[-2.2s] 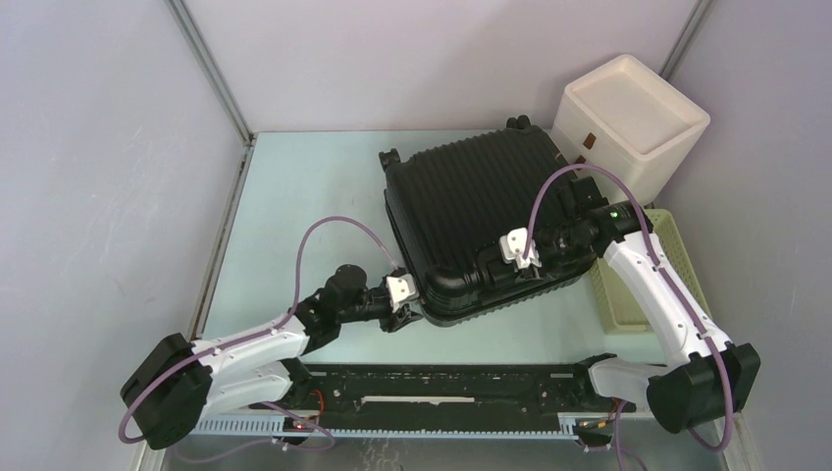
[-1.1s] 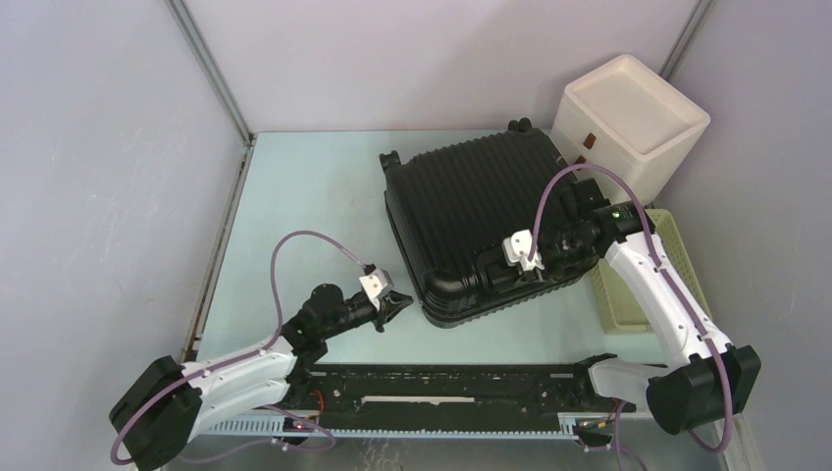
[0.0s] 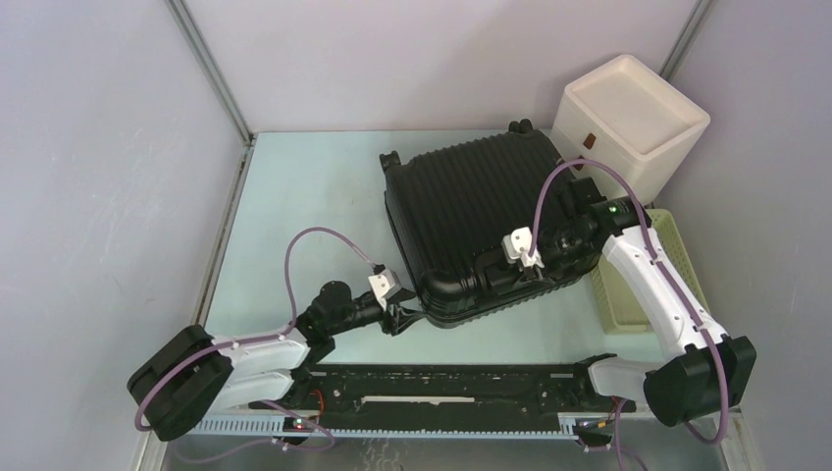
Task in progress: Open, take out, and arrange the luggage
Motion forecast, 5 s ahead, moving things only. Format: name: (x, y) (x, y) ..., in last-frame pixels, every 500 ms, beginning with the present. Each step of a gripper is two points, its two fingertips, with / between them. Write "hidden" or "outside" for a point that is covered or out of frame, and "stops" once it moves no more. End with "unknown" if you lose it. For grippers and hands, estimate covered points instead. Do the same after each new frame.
robot's left gripper: (417, 295)/(426, 312) (423, 305)/(423, 306) (417, 301)/(417, 301) (404, 289)/(404, 289) (392, 264)/(392, 264) (381, 229)/(381, 229) (376, 209)/(376, 209) (378, 198)/(378, 198) (384, 190)/(384, 190) (379, 170)/(388, 180) (323, 139)/(349, 146)

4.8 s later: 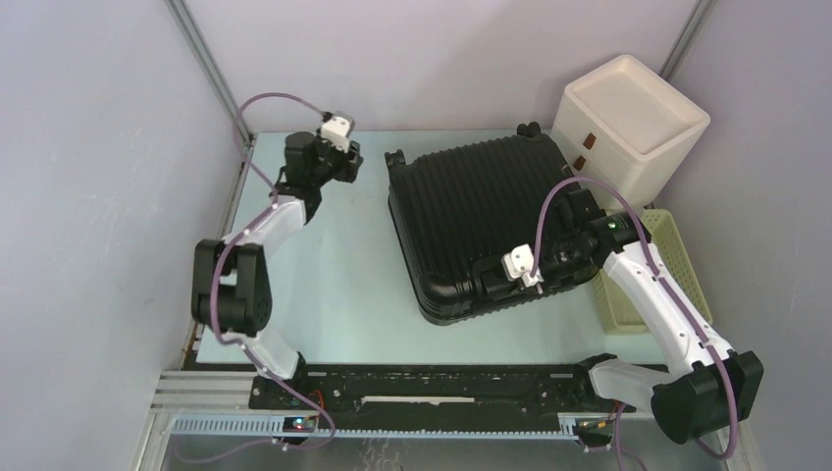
robot's left gripper: (345, 151)/(362, 159) (336, 146)/(359, 153) (431, 236)/(442, 274) (502, 257)/(504, 302) (522, 271)/(521, 292) (499, 271)/(500, 286) (489, 270)/(489, 285) (489, 266)/(490, 281) (490, 254)/(491, 269) (488, 236)/(491, 249) (494, 167)/(494, 167)
robot's right gripper: (510, 294)/(505, 281) (524, 305)/(519, 272) (533, 296)/(548, 256) (548, 268)/(573, 238) (551, 263)/(578, 235) (537, 284)/(554, 249) (513, 285)/(514, 244) (504, 290)/(502, 255) (541, 262)/(553, 222) (631, 221)/(635, 221) (601, 239)/(602, 239)

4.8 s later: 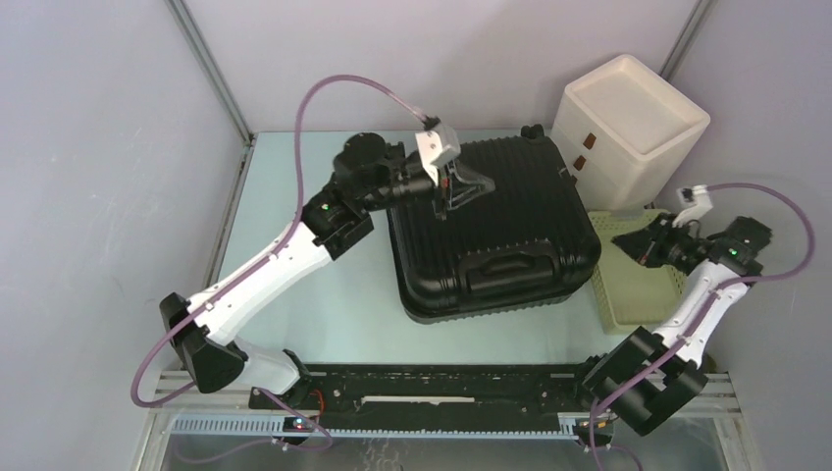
robot's left gripper: (495, 186)/(495, 186) (457, 203)/(463, 217) (370, 246)/(396, 268) (369, 269)/(391, 281) (372, 280)/(394, 287) (390, 289)/(395, 290) (409, 274)/(413, 275) (421, 250)/(425, 251) (416, 240)/(425, 245) (394, 277)/(408, 285) (397, 282)/(404, 283)
robot's right gripper: (613, 237)/(615, 237) (593, 244)/(603, 239) (515, 304)/(510, 265) (505, 289)/(503, 276) (507, 274)/(505, 263) (505, 255)/(503, 244) (503, 246)/(502, 233) (524, 251)/(527, 215) (521, 301)/(520, 265) (514, 284)/(512, 266) (509, 261)/(507, 250)

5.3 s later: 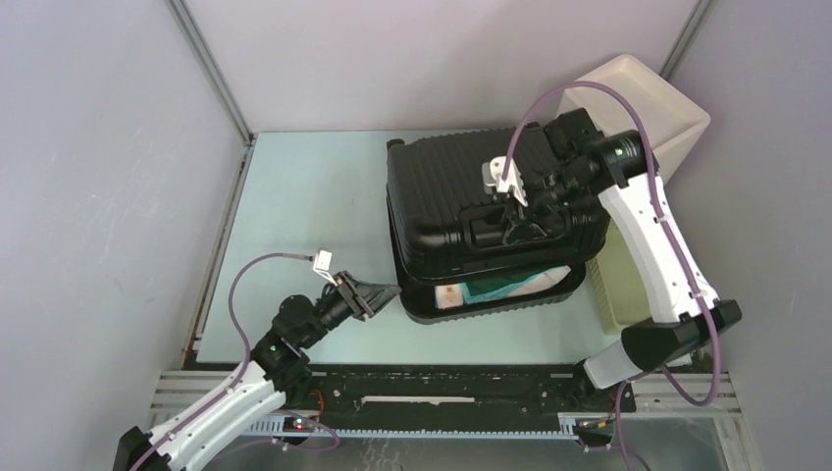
black hard-shell suitcase: (494, 223) (493, 220) (493, 215) (490, 211) (488, 210) (485, 201) (481, 186) (477, 171) (476, 159) stops
turquoise garment: (494, 255) (494, 255) (492, 250) (490, 246) (489, 245) (489, 246) (488, 246) (484, 245) stops
robot's left gripper: (395, 287)/(399, 286) (375, 250)/(398, 269) (368, 208)/(397, 230) (392, 190)/(404, 199) (393, 175)/(393, 176) (389, 155)/(390, 156) (380, 125)/(380, 125) (382, 99)/(382, 99) (386, 67)/(386, 67) (389, 57)/(389, 57) (391, 52)/(391, 52)
robot's right gripper: (505, 237)/(503, 226) (497, 197)/(497, 185) (498, 182)/(498, 172) (496, 178)/(496, 168) (516, 175)/(523, 143) (529, 292)/(526, 248) (497, 311)/(492, 282) (486, 304)/(486, 304) stops

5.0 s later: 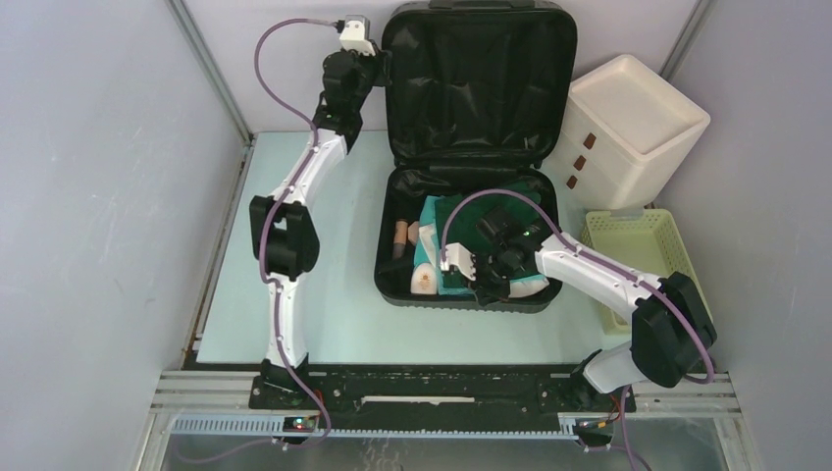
dark green garment: (489, 237) (489, 237) (487, 231) (485, 225) (484, 219) stops
turquoise garment: (480, 246) (480, 246) (478, 239) (476, 232) stops
robot's left gripper: (391, 52)/(391, 52) (393, 49)/(393, 49) (398, 44)/(399, 44) (396, 41)/(397, 41) (391, 37)/(403, 38) (371, 59)/(401, 60) (343, 95)/(380, 101) (331, 178)/(365, 188) (330, 238)/(363, 249) (331, 238)/(363, 250) (342, 243)/(372, 254)
robot's right gripper: (479, 303)/(479, 303) (481, 300)/(481, 300) (476, 296)/(476, 296) (472, 283)/(472, 283) (469, 280)/(471, 274) (471, 285)/(478, 263) (485, 277)/(491, 243) (530, 267)/(547, 232) (571, 256)/(602, 252) (587, 257)/(614, 259) (573, 271)/(590, 270)

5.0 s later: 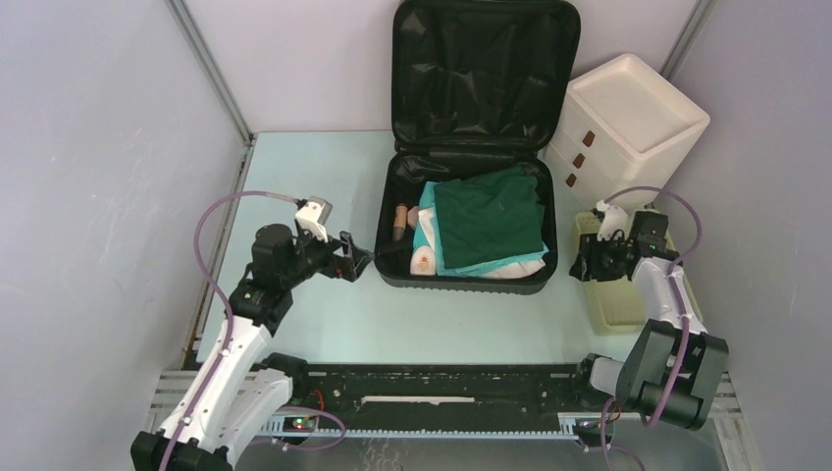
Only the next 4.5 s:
pale green plastic basket: (634, 272) (623, 274) (616, 275) stops
robot's left gripper: (343, 243)/(372, 254) (381, 242)/(404, 266) (450, 241)/(460, 281) (498, 225)/(501, 258) (505, 242)/(506, 249) (497, 228)/(497, 228) (490, 221)/(490, 221) (492, 223)/(492, 223) (490, 234)/(490, 234) (489, 240)/(489, 240)
robot's right gripper: (570, 272)/(586, 270) (562, 269)/(585, 262) (556, 272)/(577, 258) (556, 270)/(577, 257) (555, 271)/(576, 259) (546, 261)/(563, 250) (521, 202)/(534, 218) (520, 181)/(526, 207) (500, 188)/(509, 214) (504, 192)/(511, 208)

